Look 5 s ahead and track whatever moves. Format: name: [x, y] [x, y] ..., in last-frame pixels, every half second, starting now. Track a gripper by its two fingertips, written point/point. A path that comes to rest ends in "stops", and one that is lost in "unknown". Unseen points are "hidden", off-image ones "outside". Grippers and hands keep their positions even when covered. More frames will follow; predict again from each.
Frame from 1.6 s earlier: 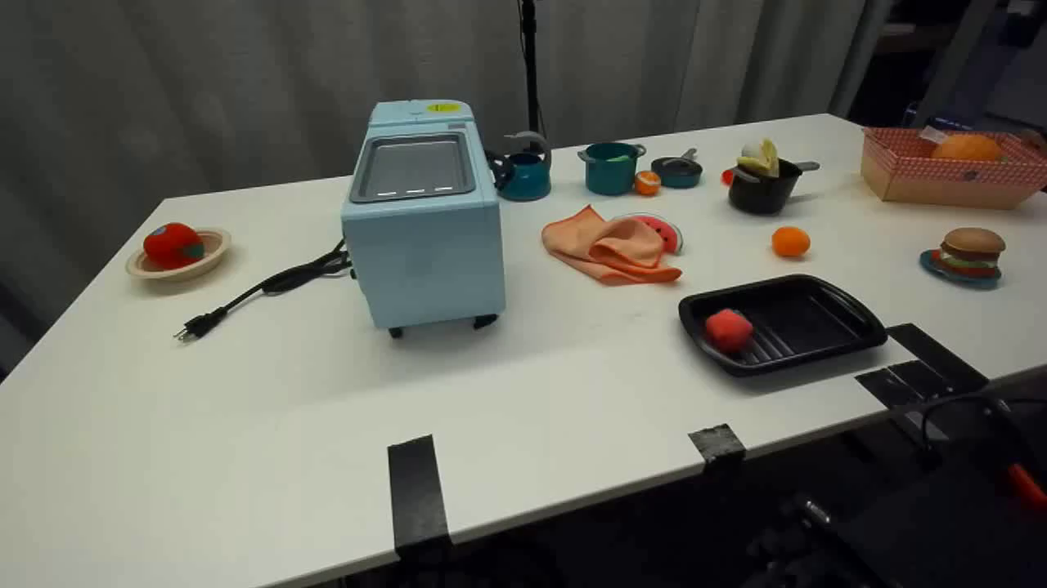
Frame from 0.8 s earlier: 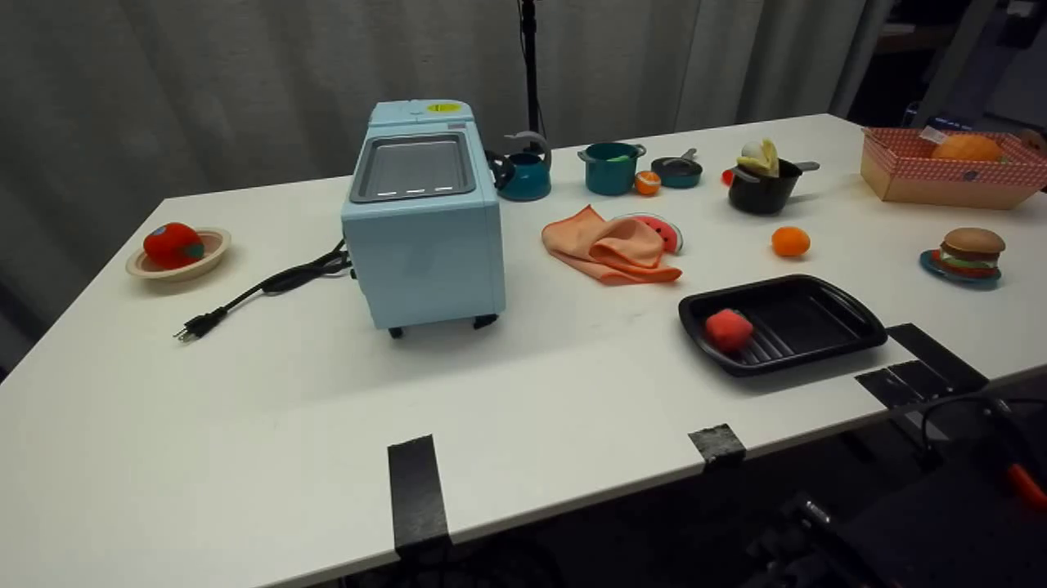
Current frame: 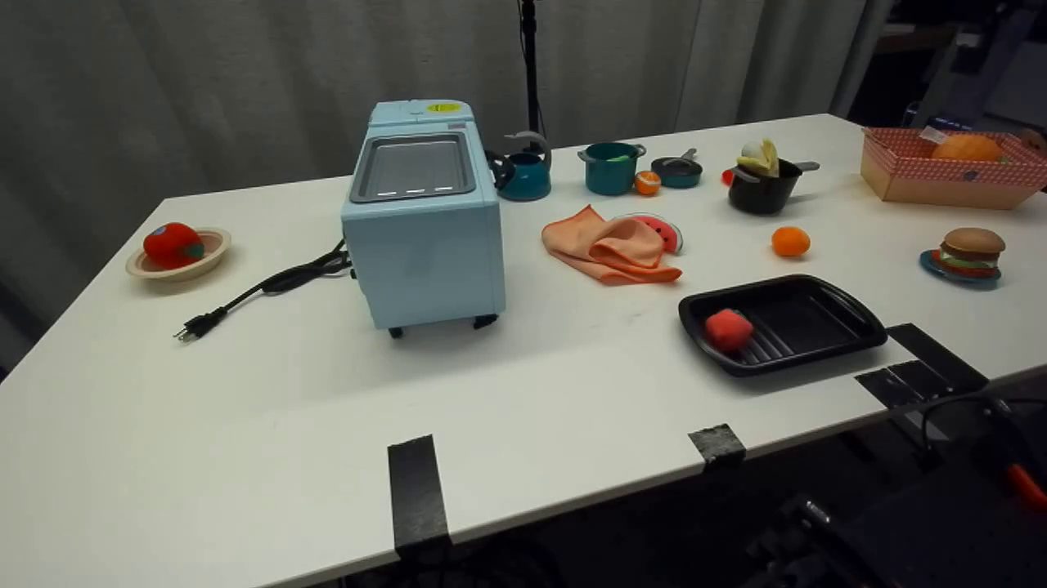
small orange fruit: [790, 242] [790, 242] [790, 242] [790, 242] [790, 242] [788, 242] [784, 243] [779, 235] [769, 196] [765, 164] [772, 155]
gripper: [1044, 38]/[973, 69] [936, 89]/[876, 111] [861, 143]/[806, 152] [842, 186]/[790, 192] [834, 217]/[784, 223] [822, 230]/[773, 237] [801, 238]/[760, 244] [781, 241]/[767, 242] [770, 202]/[762, 203] [759, 150]/[751, 151] [774, 156]/[766, 157]

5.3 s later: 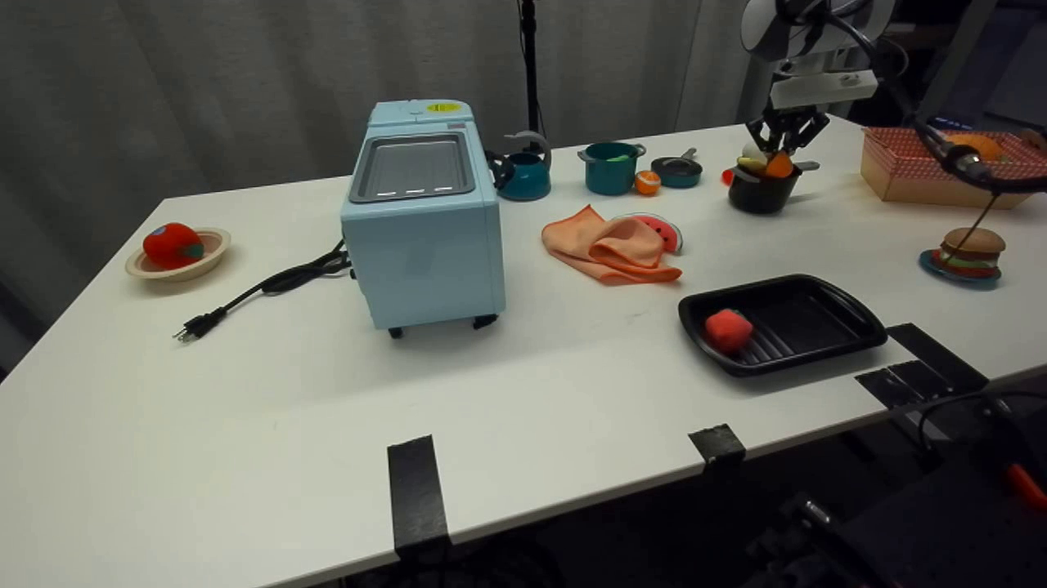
gripper: [780, 168]/[772, 169] [793, 164]/[767, 166] [811, 141]/[761, 146] [804, 109]/[754, 113] [758, 99]/[711, 98] [720, 129]/[677, 127] [698, 177]/[657, 178] [689, 199]/[650, 203] [694, 214]/[657, 221] [685, 219]/[651, 226] [671, 226]/[656, 228]

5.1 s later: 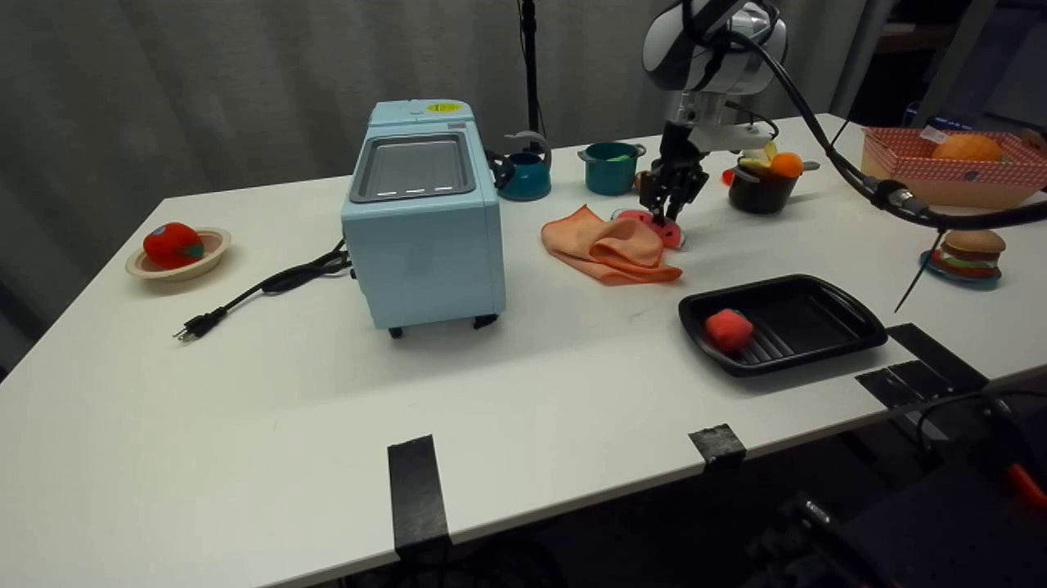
plush watermelon slice: [649, 230] [659, 219] [667, 205] [700, 201] [740, 227] [788, 259] [815, 293] [814, 307] stops
gripper: [670, 226]/[658, 228] [675, 225]/[672, 225] [681, 205]/[678, 205] [712, 186]/[708, 186] [757, 226]/[754, 227] [804, 255]/[801, 257] [831, 259]/[825, 263] [822, 224]/[794, 242] [824, 178]/[780, 197] [828, 128]/[779, 143] [834, 95]/[782, 110]

